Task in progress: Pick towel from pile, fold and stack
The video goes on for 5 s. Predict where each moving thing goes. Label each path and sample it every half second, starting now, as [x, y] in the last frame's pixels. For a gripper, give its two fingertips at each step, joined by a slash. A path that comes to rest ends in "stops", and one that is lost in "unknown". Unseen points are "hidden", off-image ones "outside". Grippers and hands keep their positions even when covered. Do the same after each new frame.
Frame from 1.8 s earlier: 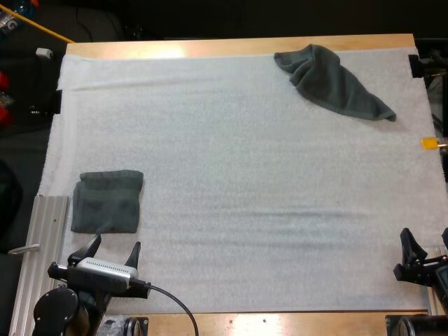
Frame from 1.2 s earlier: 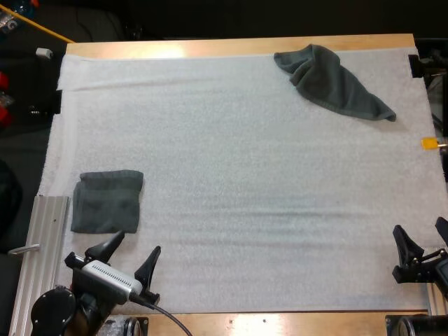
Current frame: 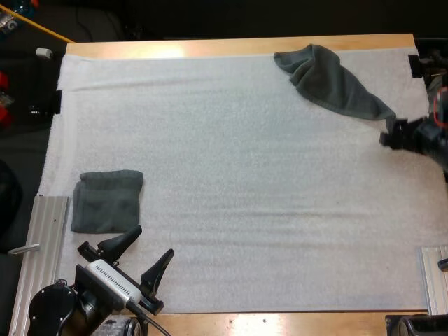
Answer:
dark gray towel: [332, 85] [332, 85] [332, 85] [332, 85] [331, 84] [337, 96] [346, 115] [305, 156] [258, 148] [249, 156] [260, 174]
robot's left gripper: [141, 234]/[169, 255] [141, 235]/[169, 254] [146, 237]/[172, 258] [148, 239]/[174, 261] [148, 239]/[174, 261] [148, 239]/[174, 261] [151, 242]/[176, 264] [153, 246]/[176, 266] [153, 246]/[177, 266] [154, 247]/[178, 268] [156, 248]/[179, 270]
robot's right gripper: [393, 120]/[434, 106] [377, 102]/[412, 89] [373, 108]/[405, 99] [382, 108]/[402, 104] [383, 108]/[383, 108] [389, 72]/[390, 72] [372, 74]/[372, 74] [330, 111]/[331, 111] [266, 91]/[267, 90] [274, 112]/[275, 112] [319, 121]/[348, 109]

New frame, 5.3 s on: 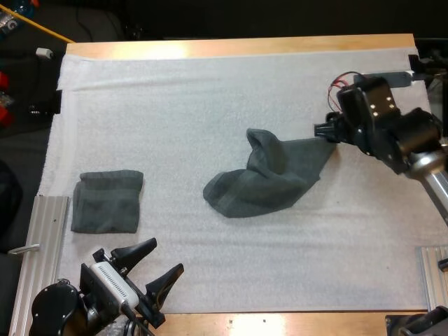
dark gray towel: [266, 175] [266, 175] [266, 175] [266, 175] [263, 174] [249, 171] [229, 171] [234, 169] [277, 162] [302, 158] [302, 158]
robot's left gripper: [156, 248]/[179, 270] [156, 249]/[179, 270] [157, 260]/[179, 277] [157, 263]/[180, 280] [158, 266]/[180, 282] [158, 266]/[180, 282] [158, 266]/[180, 282] [158, 265]/[180, 281] [158, 265]/[180, 281] [157, 264]/[179, 280] [156, 260]/[179, 277]
robot's right gripper: [339, 123]/[377, 109] [316, 153]/[349, 138] [294, 180]/[325, 171] [283, 188]/[312, 183] [283, 178]/[289, 178] [269, 128]/[270, 128] [235, 103]/[235, 103] [272, 152]/[272, 152] [303, 160]/[336, 132] [308, 175]/[338, 149] [319, 212]/[348, 187]

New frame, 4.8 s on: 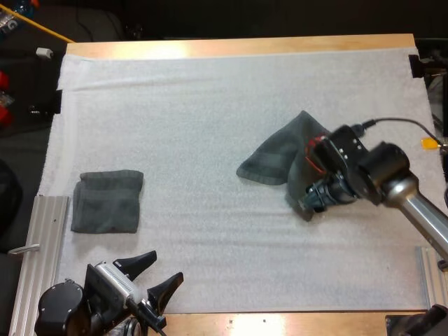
dark gray towel: [302, 158] [302, 158] [302, 158] [302, 158] [302, 158] [302, 158] [305, 181] [311, 194] stops
robot's left gripper: [156, 260]/[179, 277] [156, 260]/[179, 277] [156, 260]/[179, 277] [156, 260]/[179, 277] [156, 260]/[179, 277] [156, 260]/[179, 277] [154, 257]/[178, 272] [180, 250]/[200, 267] [224, 207]/[247, 224] [247, 187]/[270, 201] [257, 180]/[278, 191]
robot's right gripper: [320, 198]/[349, 173] [307, 223]/[334, 201] [300, 212]/[322, 195] [300, 221]/[320, 208] [298, 218]/[315, 208] [310, 212]/[310, 212] [340, 238]/[341, 238] [352, 248]/[353, 248] stops

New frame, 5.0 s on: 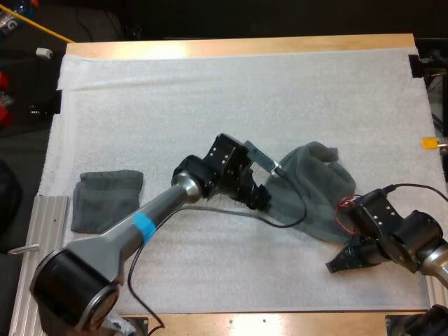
dark gray towel: [311, 194] [311, 193] [311, 193] [311, 189] [311, 188] [311, 188] [310, 188] [300, 187] [278, 184] [271, 192] [268, 203]
robot's left gripper: [257, 180]/[278, 191] [259, 193]/[280, 207] [266, 196]/[271, 199] [266, 185]/[266, 185] [268, 179]/[285, 196] [263, 191]/[278, 206] [268, 201]/[274, 207] [266, 189]/[267, 190] [204, 164]/[205, 165] [197, 206]/[199, 207] [203, 219]/[205, 220]
robot's right gripper: [352, 248]/[353, 248] [352, 248]/[353, 248] [350, 245]/[351, 245] [345, 233]/[346, 232] [343, 230]/[344, 230] [343, 230]/[344, 230] [343, 230]/[344, 230] [342, 230]/[343, 229] [345, 183]/[345, 182] [338, 219]/[339, 218] [320, 233]/[320, 232]

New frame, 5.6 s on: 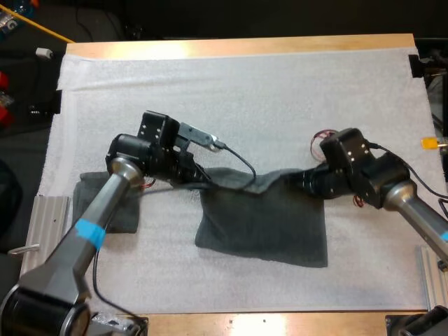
dark gray towel: [264, 216] [260, 205] [260, 199] stops
robot's left gripper: [210, 172]/[211, 173] [212, 153]/[213, 153] [208, 139]/[229, 135] [188, 140]/[214, 142] [160, 162]/[190, 167] [157, 229]/[184, 232] [159, 237]/[186, 239] [165, 240]/[191, 242] [165, 245]/[190, 246] stops
robot's right gripper: [305, 180]/[305, 180] [306, 157]/[307, 157] [284, 139]/[306, 140] [298, 165]/[325, 157] [306, 199]/[335, 185] [336, 243]/[366, 234] [316, 256]/[342, 254] [307, 250]/[331, 252] [307, 249]/[326, 252] [318, 248]/[319, 248] [325, 251]/[326, 251]

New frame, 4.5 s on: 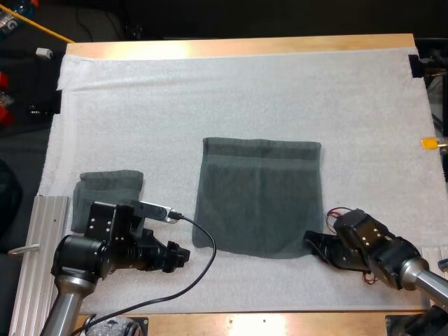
dark gray towel: [260, 198] [260, 198] [270, 207] [270, 207] [270, 207] [270, 209] [268, 220] [266, 215] [264, 206] [265, 202] [266, 198]
robot's left gripper: [165, 245]/[190, 247] [166, 245]/[191, 247] [181, 240]/[203, 242] [206, 246]/[228, 252] [214, 250]/[235, 252] [219, 256]/[220, 257] [210, 264]/[211, 264] [223, 259]/[224, 259] [229, 206]/[229, 206] [221, 191]/[221, 190] [219, 188]/[220, 188]
robot's right gripper: [318, 248]/[319, 248] [325, 251]/[326, 251] [341, 264]/[342, 264] [342, 264]/[342, 264] [342, 264]/[342, 264] [341, 265]/[341, 265] [339, 264]/[339, 264] [328, 245]/[328, 245] [301, 217]/[301, 217] [321, 190]/[321, 190] [335, 179]/[335, 179]

